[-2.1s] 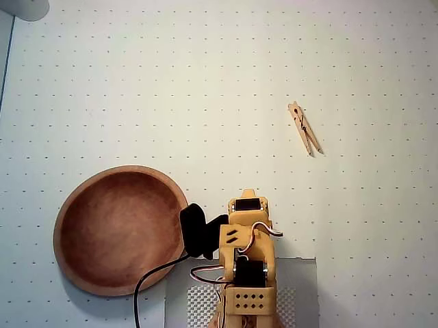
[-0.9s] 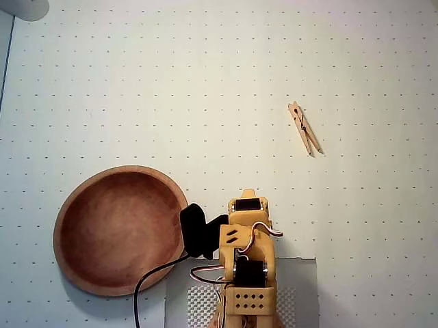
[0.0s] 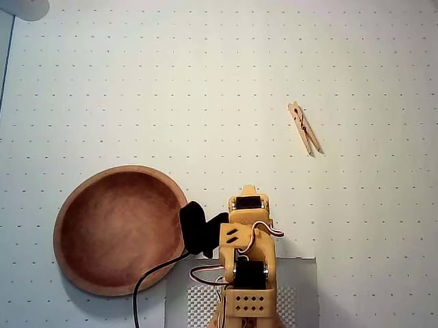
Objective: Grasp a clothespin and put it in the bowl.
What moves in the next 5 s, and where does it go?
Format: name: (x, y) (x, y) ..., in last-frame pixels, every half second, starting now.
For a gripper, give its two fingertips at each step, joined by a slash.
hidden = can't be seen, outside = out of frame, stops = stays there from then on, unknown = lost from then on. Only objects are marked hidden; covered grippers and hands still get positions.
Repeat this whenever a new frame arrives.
gripper: (249, 187)/(249, 187) (251, 151)/(251, 151) (279, 102)/(279, 102) (331, 103)/(331, 103) (331, 128)/(331, 128) (334, 159)/(334, 159) (330, 173)/(330, 173) (345, 141)/(345, 141) (334, 144)/(334, 144) (322, 128)/(322, 128) (323, 124)/(323, 124)

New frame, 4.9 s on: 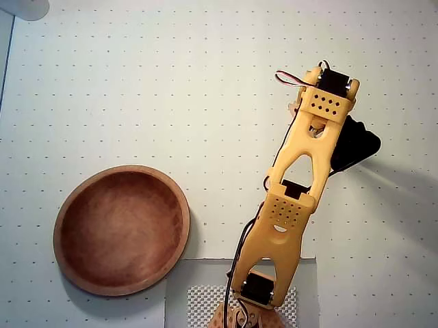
wooden clothespin: (305, 129) (305, 129) (305, 129) (305, 129) (305, 129) (305, 129) hidden hidden hidden hidden (261, 118)
gripper: (323, 124)/(323, 124) (320, 124)/(303, 131) (318, 129)/(288, 142) (318, 129)/(288, 140) (323, 123)/(292, 131) (321, 127)/(291, 135) (321, 130)/(291, 138) (317, 130)/(298, 135) (318, 130)/(310, 132) (317, 112)/(309, 114) (288, 112)/(277, 116)

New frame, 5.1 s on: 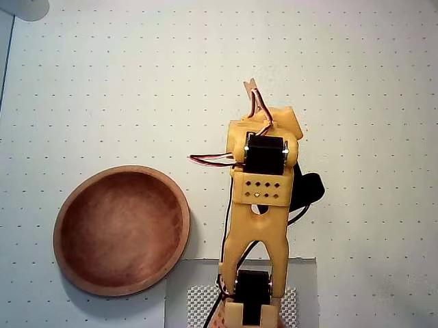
wooden clothespin: (261, 118) (166, 169) (138, 188) (123, 206) hidden hidden hidden hidden hidden hidden (134, 242)
gripper: (272, 121)/(261, 124) (179, 164)/(171, 170) (143, 189)/(135, 196) (131, 204)/(125, 212) (135, 218)/(129, 226) (139, 227)/(133, 235) (144, 236)/(139, 244) (140, 233)/(135, 241) (143, 228)/(129, 246) (142, 229)/(128, 247) (141, 226)/(141, 226)

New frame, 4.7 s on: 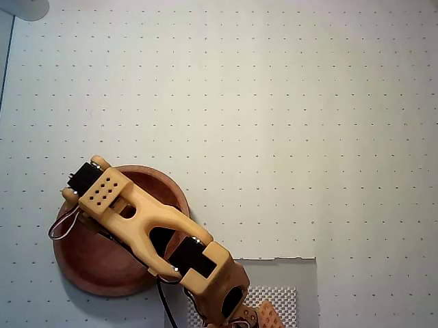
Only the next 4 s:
gripper: (142, 229)/(136, 236) (140, 206)/(140, 206) (191, 139)/(191, 139) (251, 133)/(251, 133) (264, 149)/(264, 149) (260, 168)/(260, 168) (258, 187)/(258, 187) (257, 194)/(257, 194) (257, 194)/(257, 194)

